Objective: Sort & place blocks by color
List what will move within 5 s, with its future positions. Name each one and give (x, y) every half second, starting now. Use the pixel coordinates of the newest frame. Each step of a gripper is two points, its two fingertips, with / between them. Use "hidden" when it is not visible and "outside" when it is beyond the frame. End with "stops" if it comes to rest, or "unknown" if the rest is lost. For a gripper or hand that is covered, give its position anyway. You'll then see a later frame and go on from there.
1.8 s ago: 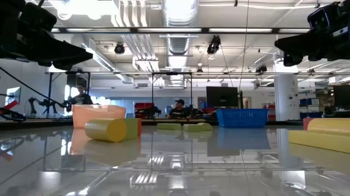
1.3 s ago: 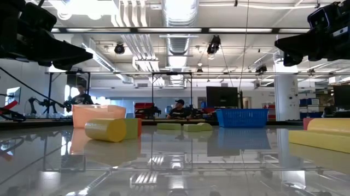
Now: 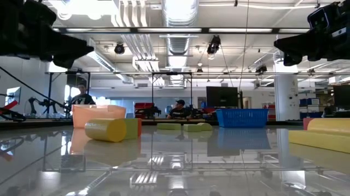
robot's left gripper: (93, 52)/(87, 47) (95, 29)/(92, 19) (99, 45)/(99, 34) (115, 29)/(116, 22) (125, 55)/(125, 55) (130, 86)/(130, 86) (126, 93)/(133, 89) (127, 110)/(138, 106) (125, 115)/(137, 112) (123, 124)/(135, 121) (125, 123)/(132, 122)
robot's right gripper: (275, 53)/(274, 54) (270, 44)/(269, 45) (271, 24)/(270, 25) outside outside stops

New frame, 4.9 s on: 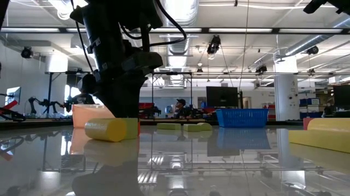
red rectangular block: (120, 127) (125, 92) (129, 46) hidden hidden hidden (104, 69) (99, 101) hidden hidden hidden
robot's left gripper: (125, 123)/(132, 122) (136, 94)/(141, 90) outside outside outside (76, 25)/(76, 18) (106, 74)/(109, 75) (104, 102)/(108, 102) (102, 106)/(106, 107) (103, 106)/(108, 107) (107, 93)/(112, 93)

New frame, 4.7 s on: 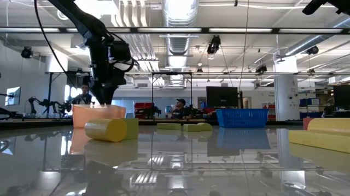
robot's left gripper: (103, 106)/(108, 106) (117, 76)/(121, 75) (134, 32)/(135, 27) (123, 30)/(122, 26) (120, 24)/(120, 20) (119, 25)/(119, 21) (119, 27)/(119, 23) (119, 30)/(119, 26) stops
robot's right gripper: outside outside (253, 4)/(253, 5) (227, 33)/(227, 34) (194, 44)/(195, 45) (191, 73)/(191, 73) (255, 92)/(255, 92) (303, 93)/(305, 93) (336, 111)/outside (333, 129)/(349, 125) (326, 133)/(333, 132)

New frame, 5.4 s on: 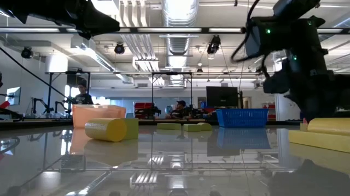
flat yellow block: (324, 128) (260, 90) (241, 92) (237, 97) hidden hidden hidden hidden hidden hidden hidden
robot's left gripper: (119, 29)/(119, 25) (120, 28)/(119, 24) (120, 27)/(119, 23) (120, 27)/(120, 23) (120, 26)/(120, 22) (120, 26)/(120, 23) (120, 27)/(120, 23) (120, 27)/(120, 23) (120, 26)/(119, 22) (125, 32)/(125, 28) (134, 52)/(132, 49)
robot's right gripper: (315, 126)/(321, 126) (251, 89)/(255, 90) (240, 91)/(239, 91) (237, 97)/(236, 96) (236, 106)/(235, 105) (239, 116)/(238, 116) (239, 119)/(238, 119) (239, 111)/(237, 110) (224, 81)/(225, 81) (195, 67)/(195, 67) (193, 46)/(193, 47)

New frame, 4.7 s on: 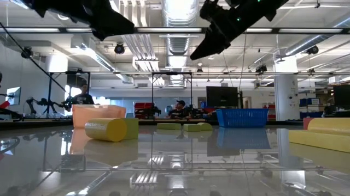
flat green block: (169, 126) (169, 126) (169, 126) (169, 126) (169, 126) (169, 126) (163, 96) (157, 66) (152, 42) hidden hidden
robot's left gripper: (135, 32)/(135, 27) (127, 66)/(122, 64) (150, 88)/(146, 87) (169, 100)/(165, 101) (173, 116)/(167, 119) (173, 124)/(167, 128) (171, 125)/(169, 127) (171, 87)/(169, 88) (148, 33)/(147, 28) (67, 1)/outside outside
robot's right gripper: (193, 55)/(193, 56) (197, 39)/(196, 40) (217, 16)/(216, 16) (231, 5)/(230, 5) stops

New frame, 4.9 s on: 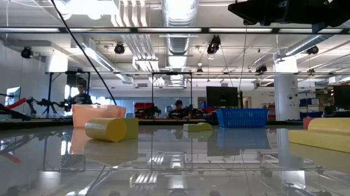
robot's left gripper: outside outside outside outside outside (84, 10)/outside (116, 16)/(117, 19) (114, 19)/(117, 23) (113, 26)/(115, 31) stops
robot's right gripper: (230, 5)/(229, 6) (230, 5)/(229, 6) (230, 5)/(229, 6) (230, 5)/(229, 6) (228, 9)/(227, 10) (226, 9)/(225, 11) (227, 44)/(228, 47) (312, 76)/(313, 76) outside outside (338, 122)/outside

